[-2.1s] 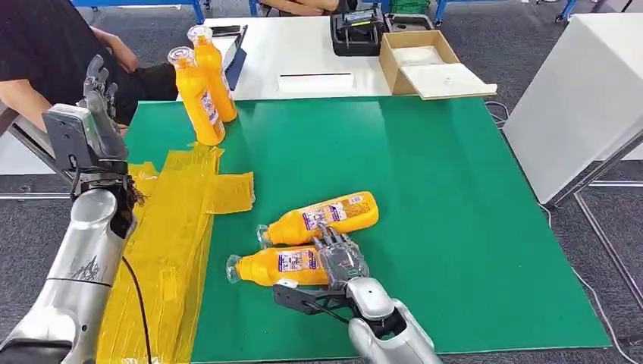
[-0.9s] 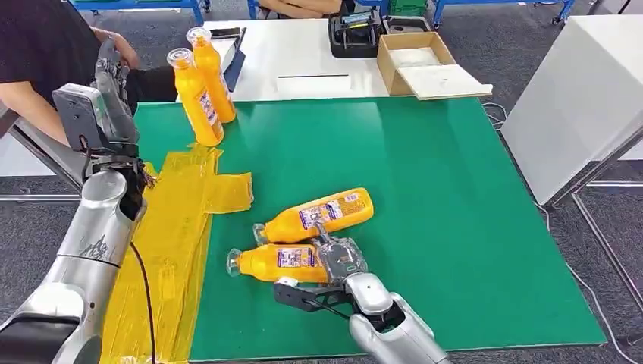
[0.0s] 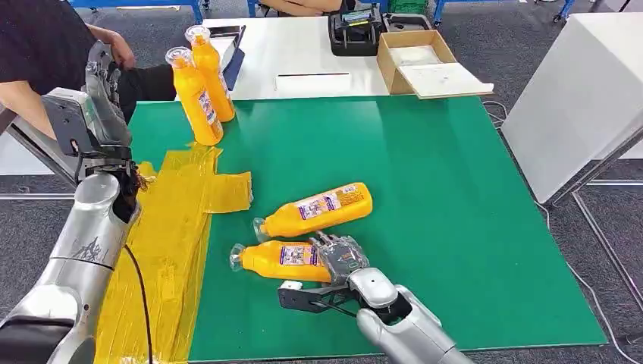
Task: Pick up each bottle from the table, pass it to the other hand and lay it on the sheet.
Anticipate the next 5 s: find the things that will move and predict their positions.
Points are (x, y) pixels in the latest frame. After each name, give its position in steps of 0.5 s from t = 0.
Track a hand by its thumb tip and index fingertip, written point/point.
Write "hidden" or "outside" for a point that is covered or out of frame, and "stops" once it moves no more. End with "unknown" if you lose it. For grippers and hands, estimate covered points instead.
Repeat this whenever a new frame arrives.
orange detergent bottle: (294, 261) (294, 259) (295, 258) (310, 237) (363, 164) (378, 84) (273, 60) (228, 93) (234, 106) (234, 106) (226, 110)
left robot hand: (84, 86)/(97, 43) (82, 80)/(96, 37) (88, 79)/(102, 36) (106, 87)/(124, 47) (119, 107)/(142, 72) (156, 124)/(178, 84) (242, 125)/(235, 78) (239, 112)/(218, 66) stops
right robot hand: (320, 284)/(310, 238) (320, 283)/(310, 240) (321, 281)/(312, 239) (335, 264)/(330, 223) (381, 210)/(392, 159) (379, 138)/(406, 82) (283, 113)/(307, 53) (251, 154)/(269, 96) (252, 166)/(272, 111) (249, 167)/(272, 113) (240, 172)/(264, 117)

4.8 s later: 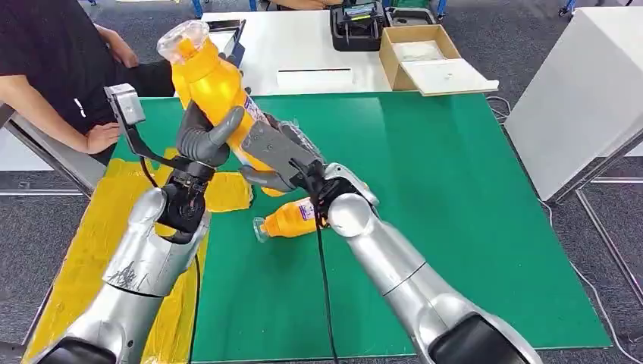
orange detergent bottle: (227, 109) (224, 111) (222, 114) (212, 116) (190, 118) (184, 124) (172, 162) (160, 199) (154, 229) (171, 228) (183, 222)
left robot hand: (239, 110)/(219, 58) (240, 114)/(220, 66) (242, 117)/(222, 73) (234, 119)/(211, 75) (214, 119)/(186, 76) (209, 126)/(184, 83) (196, 167)/(184, 124) (183, 208)/(185, 165) (176, 242)/(188, 198) (191, 244)/(205, 199) (205, 242)/(219, 194)
right robot hand: (242, 171)/(266, 116) (238, 174)/(261, 120) (235, 176)/(258, 123) (265, 172)/(286, 123) (327, 160)/(343, 121) (348, 153)/(353, 118) (348, 151)/(349, 117) (347, 149)/(345, 116) (344, 146)/(339, 114) (332, 144)/(327, 114) (325, 146)/(320, 115)
human hand on the right: (124, 62)/(136, 66) (124, 62)/(136, 66) (124, 62)/(136, 66) (123, 61)/(135, 65) (120, 58)/(132, 63) (120, 58)/(132, 63) (123, 60)/(135, 64) (126, 62)/(138, 66) (130, 64)/(142, 68) (137, 66)/(149, 69) (138, 66)/(150, 69)

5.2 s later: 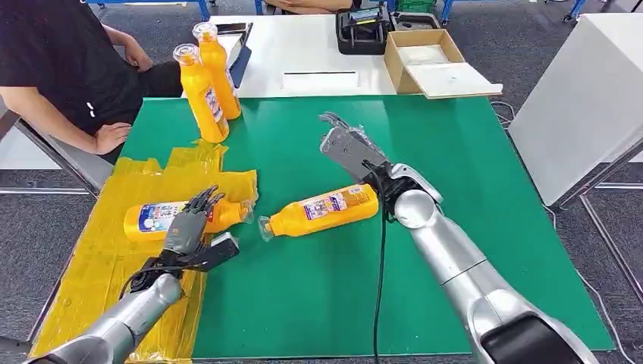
orange detergent bottle: (185, 218) (185, 218) (185, 218) (183, 215) (140, 173) (137, 100) (170, 80) stops
orange detergent bottle: (323, 211) (323, 211) (323, 211) (321, 211) (320, 210) (317, 212) (314, 218) (311, 227) (310, 230) (311, 224) (313, 216)
left robot hand: (208, 237)/(222, 193) (217, 224)/(212, 182) (134, 153)/(154, 107) (127, 132)/(152, 84) (132, 119)/(157, 70) (126, 119)/(150, 66) (119, 120)/(139, 67) (110, 120)/(131, 65) (104, 119)/(124, 63) (101, 127)/(120, 69) (98, 138)/(117, 80)
right robot hand: (325, 146)/(320, 116) (325, 148)/(322, 118) (331, 191)/(340, 156) (334, 214)/(341, 176) (332, 224)/(337, 184) (328, 226)/(333, 188) (322, 230)/(327, 193) (316, 232)/(318, 196) (313, 233)/(315, 197) (319, 210)/(323, 172) (327, 175)/(334, 135)
human hand on the left: (120, 124)/(132, 127) (119, 120)/(132, 124) (124, 112)/(135, 118) (131, 159)/(131, 172) (125, 156)/(132, 177) (148, 113)/(164, 128) (169, 105)/(187, 118) outside outside outside outside
human hand on the right: (138, 66)/(150, 69) (137, 66)/(149, 69) (140, 72)/(151, 75) (144, 74)/(155, 77) (162, 53)/(174, 43) (147, 55)/(158, 56) (130, 65)/(142, 70) (124, 63)/(137, 69) stops

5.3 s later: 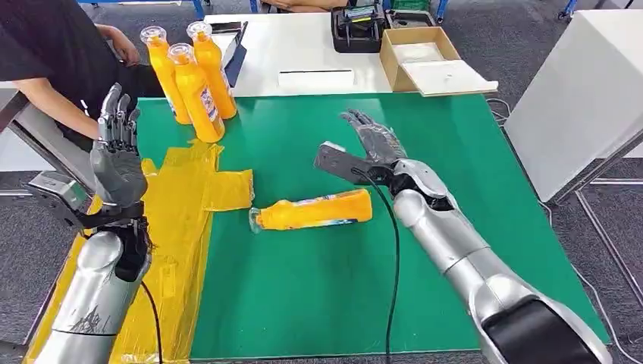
orange detergent bottle: (313, 211) (313, 217) (312, 225) (308, 230) (299, 230) (300, 224) (300, 228) (300, 233) (301, 235) (315, 224) (335, 151)
left robot hand: (96, 145)/(116, 85) (96, 137)/(117, 75) (103, 128)/(126, 68) (113, 124)/(135, 67) (114, 131)/(135, 70) (111, 134)/(131, 71) (108, 128)/(128, 67) (105, 123)/(125, 63) (103, 112)/(124, 55) (115, 114)/(140, 66) (152, 154)/(167, 111)
right robot hand: (332, 156)/(341, 115) (334, 191)/(341, 151) (338, 222)/(343, 180) (337, 239)/(342, 196) (325, 242)/(329, 199) (316, 242)/(320, 199) (316, 247)/(318, 204) (316, 251)/(317, 209) (318, 253)/(318, 214) (330, 244)/(334, 207) (352, 189)/(359, 144)

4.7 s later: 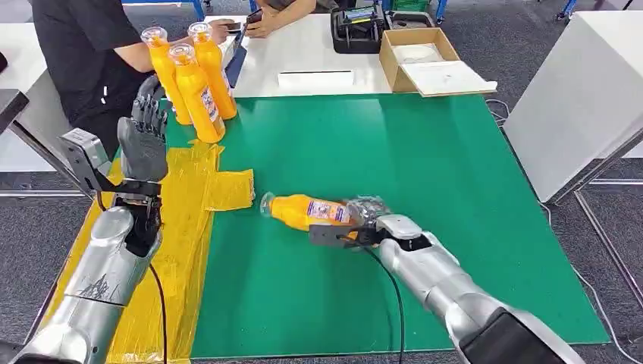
orange detergent bottle: (323, 216) (339, 124) (327, 105) (247, 115) (213, 134) (207, 143) (207, 140) (206, 141) (196, 145) (188, 140) (184, 180)
left robot hand: (123, 120)/(152, 76) (169, 169)/(173, 124) (201, 180)/(182, 126) (227, 156)/(201, 115) (227, 146)/(201, 105) (227, 146)/(204, 96) (229, 144)/(205, 99) (226, 142)/(206, 101) (223, 145)/(198, 102) (215, 151)/(181, 104) (206, 196)/(207, 145)
right robot hand: (338, 237)/(344, 202) (357, 170)/(366, 119) (344, 159)/(355, 101) (272, 172)/(284, 111) (239, 192)/(251, 130) (233, 198)/(245, 141) (231, 196)/(245, 141) (229, 197)/(244, 142) (255, 213)/(268, 157) (346, 190)/(354, 151) (381, 157)/(380, 127)

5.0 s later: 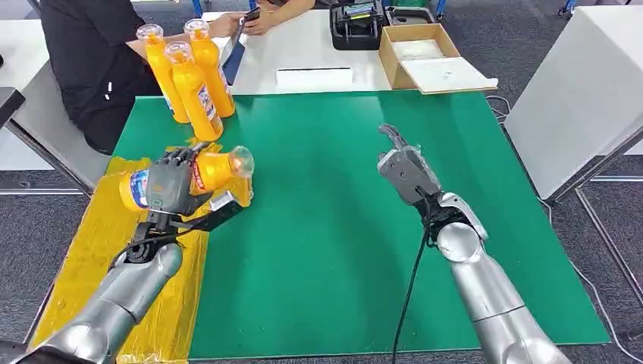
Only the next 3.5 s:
orange detergent bottle: (184, 180) (182, 204) (184, 215) (187, 216) stops
left robot hand: (206, 196)/(207, 145) (202, 220)/(209, 174) (191, 223)/(201, 178) (175, 213)/(186, 166) (159, 202)/(172, 154) (169, 177)/(184, 129) (195, 141)/(215, 96) (216, 113)/(240, 69)
right robot hand: (381, 157)/(380, 127) (371, 152)/(369, 124) (368, 152)/(368, 120) (371, 155)/(373, 117) (374, 159)/(378, 113) (370, 156)/(377, 106) (361, 150)/(372, 96) (355, 145)/(369, 87)
human hand on the left: (232, 21)/(243, 13) (227, 26)/(235, 26) outside outside outside outside outside outside

